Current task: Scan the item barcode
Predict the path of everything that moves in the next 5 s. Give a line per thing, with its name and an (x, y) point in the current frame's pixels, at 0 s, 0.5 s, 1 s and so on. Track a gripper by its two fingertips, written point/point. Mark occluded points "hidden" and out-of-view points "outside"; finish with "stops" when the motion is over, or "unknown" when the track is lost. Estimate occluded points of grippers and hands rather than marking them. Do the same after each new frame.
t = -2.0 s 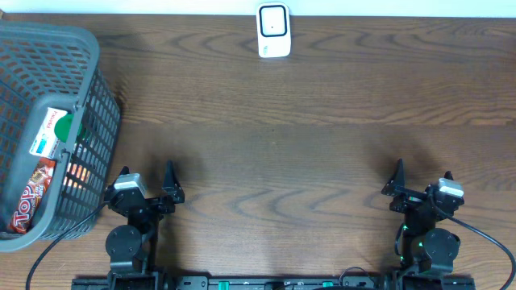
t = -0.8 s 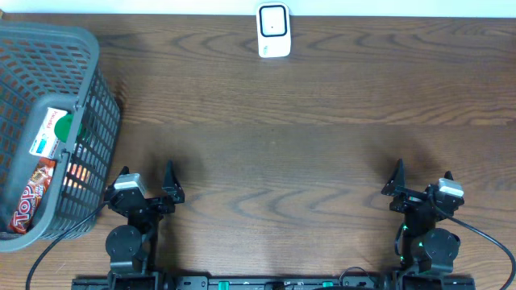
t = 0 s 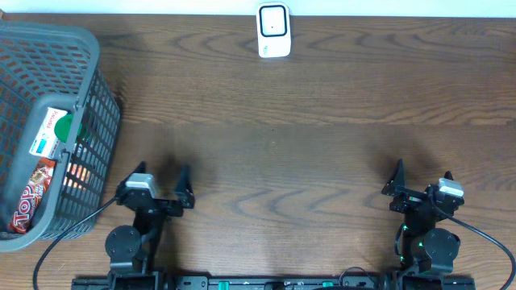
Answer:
robot's left gripper: (146, 162)/(187, 166) (169, 148)/(207, 166) (181, 113)/(215, 139) (41, 14)/(88, 31) outside outside/(26, 95) (38, 130)/(65, 99) (58, 140)/(83, 111) (67, 141)/(90, 115) (77, 148)/(94, 129) outside/(19, 80)

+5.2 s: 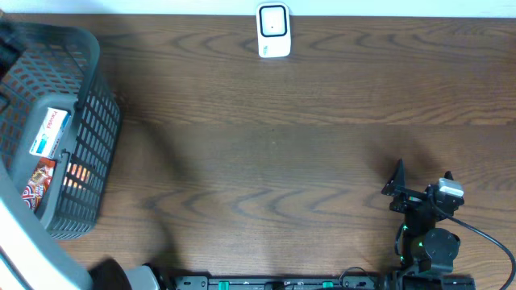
small orange box: (77, 175) (77, 175) (77, 175) (77, 175) (77, 175) (77, 175) (78, 178) (80, 182) hidden (236, 85) hidden
robot's left gripper: outside/(8, 21) (239, 72)/(269, 68) (268, 135)/(292, 138) (251, 93)/(291, 94) outside (36, 173)/(55, 135) (70, 193)/(84, 163) (42, 160)/(50, 142) (64, 58)/(76, 37) (283, 99)/(301, 85) (318, 152)/(331, 137)

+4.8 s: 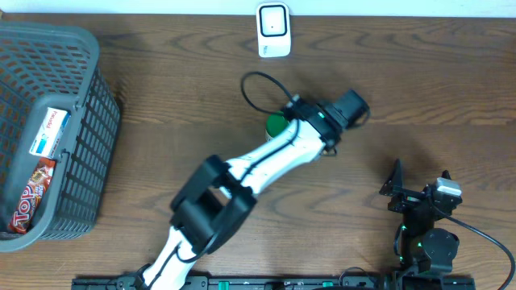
white Panadol box: (49, 132) (49, 132) (49, 132) (49, 132) (49, 132) (50, 132) (52, 132) (54, 132) (77, 132) (134, 130) (190, 129)
robot's left gripper: (315, 137)/(329, 123) (322, 149)/(351, 126) (138, 34)/(197, 13) outside (11, 137)/(51, 116) (15, 118)/(58, 114) (28, 133)/(67, 129) (48, 133)/(62, 131) (40, 105)/(53, 99) (138, 60)/(154, 68) (213, 126)/(227, 132)

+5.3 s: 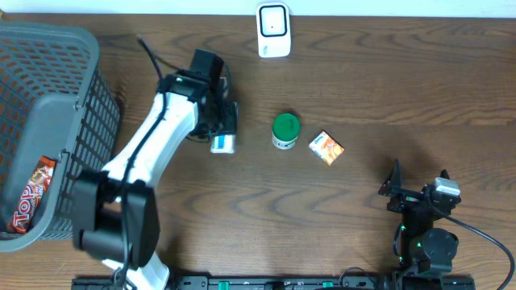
white Panadol box: (224, 128) (233, 137) (239, 143) stops
red Top chocolate bar: (31, 196) (31, 196) (31, 196) hidden (31, 196) (31, 196) (30, 196) (25, 198) (23, 200) (39, 181) (60, 158)
robot's left gripper: (221, 128)/(235, 125) (242, 156)/(253, 128) (219, 109)/(234, 71) outside outside (39, 195)/(33, 157) (51, 201)/(40, 168) (45, 203)/(30, 171) (37, 203)/(26, 169) (23, 195)/(22, 194) (77, 143)/(77, 141)

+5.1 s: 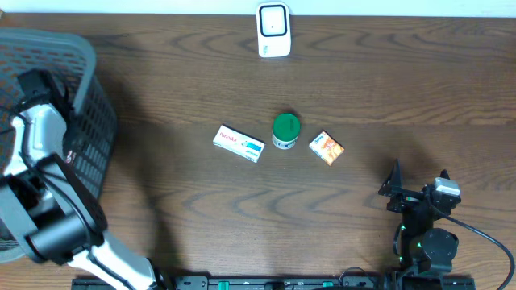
red Top chocolate bar: (64, 153) (98, 91) (253, 122) (335, 132) (348, 127) (362, 124) (367, 123) stops
robot's left gripper: (87, 130)/(88, 129) (60, 77)/(61, 76) (269, 118)/(271, 118) (353, 136)/(354, 136) (361, 116)/(361, 115) (347, 129)/(360, 102) (334, 90)/(340, 72) (356, 66)/(364, 55) (211, 79)/(252, 70) (29, 47)/(105, 36) outside
robot's right gripper: (397, 160)/(441, 170) (397, 160)/(441, 170) (397, 160)/(441, 170) (397, 160)/(441, 170) (397, 160)/(441, 170) (397, 160)/(441, 170) (397, 160)/(441, 170) (397, 160)/(441, 170) (397, 160)/(441, 170) (397, 160)/(441, 170) (377, 160)/(412, 166)

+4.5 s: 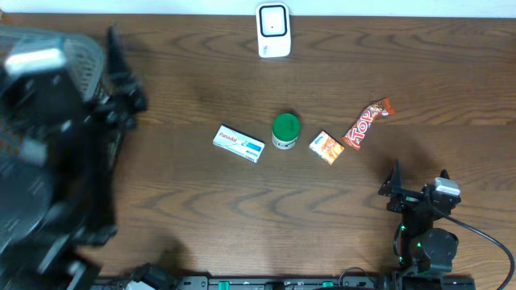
red Top chocolate bar: (368, 123) (368, 123) (368, 123) (368, 123) (368, 123) (383, 111) (401, 100) (425, 109) (374, 132) hidden (350, 148)
robot's left gripper: (29, 47)/(105, 36) outside outside outside outside outside/(18, 224) outside/(56, 226) outside/(61, 228) outside/(61, 228) outside/(61, 228) outside/(65, 230)
robot's right gripper: (397, 160)/(441, 170) (377, 160)/(412, 166) (385, 128)/(424, 140) (377, 124)/(407, 137) (371, 103)/(391, 111) (367, 123)/(367, 123) (417, 87)/(417, 87) (442, 102)/(442, 102) (354, 127)/(360, 125) (325, 123)/(330, 122) (347, 138)/(347, 138)

